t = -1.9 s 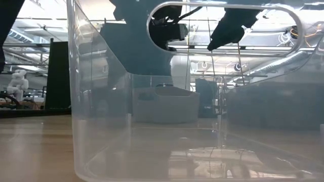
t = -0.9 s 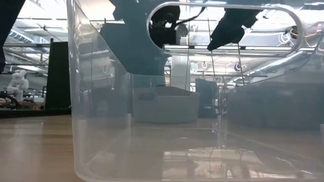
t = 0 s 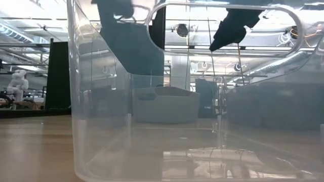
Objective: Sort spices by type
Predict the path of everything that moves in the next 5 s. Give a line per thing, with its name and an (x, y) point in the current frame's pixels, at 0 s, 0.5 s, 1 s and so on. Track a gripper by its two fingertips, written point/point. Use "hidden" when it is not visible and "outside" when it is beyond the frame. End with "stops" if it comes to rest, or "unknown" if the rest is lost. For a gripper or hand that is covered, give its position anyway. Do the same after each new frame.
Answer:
robot's left gripper: (116, 61)/(116, 61) (102, 79)/(103, 79) (102, 82)/(106, 82) (95, 89)/(98, 90) (97, 90)/(99, 90) (99, 88)/(101, 90) (99, 88)/(102, 90) (101, 90)/(106, 90) (100, 93)/(105, 94) (100, 96)/(105, 97) (101, 96)/(104, 97)

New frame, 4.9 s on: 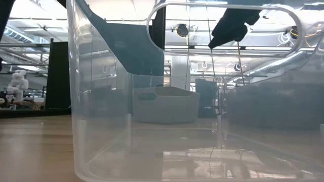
robot's left gripper: (101, 96)/(104, 97) (101, 96)/(103, 97) (107, 85)/(109, 85) (127, 62)/(128, 60) (151, 40)/(150, 38) (173, 36)/(170, 36) (176, 53)/(173, 54) (175, 53)/(171, 54) (178, 53)/(181, 51) (171, 61)/(177, 57) (168, 84)/(175, 82)
robot's right gripper: (212, 36)/(210, 46) (212, 36)/(210, 46) (213, 36)/(210, 46) (217, 41)/(214, 50) (217, 42)/(215, 51) (221, 46)/(219, 55) (222, 46)/(220, 55) stops

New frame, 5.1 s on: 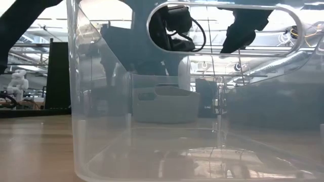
gray plastic bin: (166, 105) (166, 105) (166, 105) (166, 105) (164, 105) (159, 105) (151, 105) (152, 105) (152, 105) (153, 105) (155, 105)
robot's left gripper: (168, 87)/(174, 85) (165, 88)/(177, 84) (158, 61)/(167, 56) (134, 59)/(139, 53) (137, 26)/(140, 17) (135, 28)/(138, 19) (131, 30)/(134, 22) (127, 20)/(129, 11) (127, 20)/(130, 11) stops
robot's right gripper: (224, 48)/(221, 56) (224, 48)/(221, 56) (217, 48)/(215, 55) (198, 78)/(199, 79) (199, 101)/(199, 101) (188, 102)/(188, 102) (175, 90)/(175, 90) (161, 78)/(161, 78) (166, 88)/(166, 88) (172, 91)/(172, 91) (164, 68)/(164, 68)

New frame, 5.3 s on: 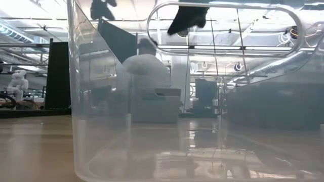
robot's left gripper: (114, 19)/(115, 6) (65, 5)/outside outside outside outside outside outside outside outside outside outside
robot's right gripper: (169, 33)/(169, 33) (185, 5)/(185, 5) outside outside/(203, 6) outside/(203, 7) outside/(203, 7) outside/(204, 8) (207, 0)/(204, 8) (207, 0)/(204, 8) (207, 0)/(204, 8) (213, 15)/(211, 18)

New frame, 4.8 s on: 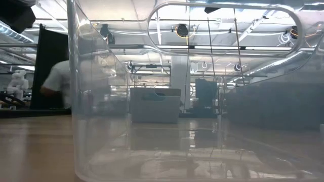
clear plastic bin: (202, 94) (202, 94) (202, 94) (202, 94) (197, 93) (175, 89) (172, 89) (164, 89) (163, 90) (160, 90) (159, 90)
smoked paprika tin: hidden hidden (50, 43) (136, 10) (159, 37) (150, 75) (155, 82) (137, 97) (138, 94) (144, 78) (149, 60)
robot's left gripper: outside outside (63, 38)/(48, 23) (135, 2)/outside (159, 34)/(157, 13) (147, 70)/(143, 60) (154, 71)/(155, 60) (140, 95)/(139, 88) (138, 94)/(138, 85) (135, 88)/(134, 80) (148, 55)/(150, 41)
robot's right gripper: (210, 6)/(207, 12) (221, 35)/(219, 36) (230, 41)/(230, 44) (235, 48)/(235, 50) stops

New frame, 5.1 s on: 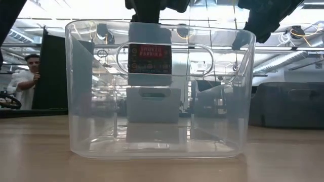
smoked paprika tin: (150, 57) (150, 78) (142, 98) stops
robot's left gripper: (148, 56)/(151, 42) (145, 80)/(146, 73) (140, 89)/(139, 84) (143, 77)/(141, 69) (140, 39)/(136, 29) outside (67, 40)/(83, 43) (71, 78)/(87, 79) (73, 94)/(91, 95) (76, 94)/(93, 95) (77, 94)/(94, 95)

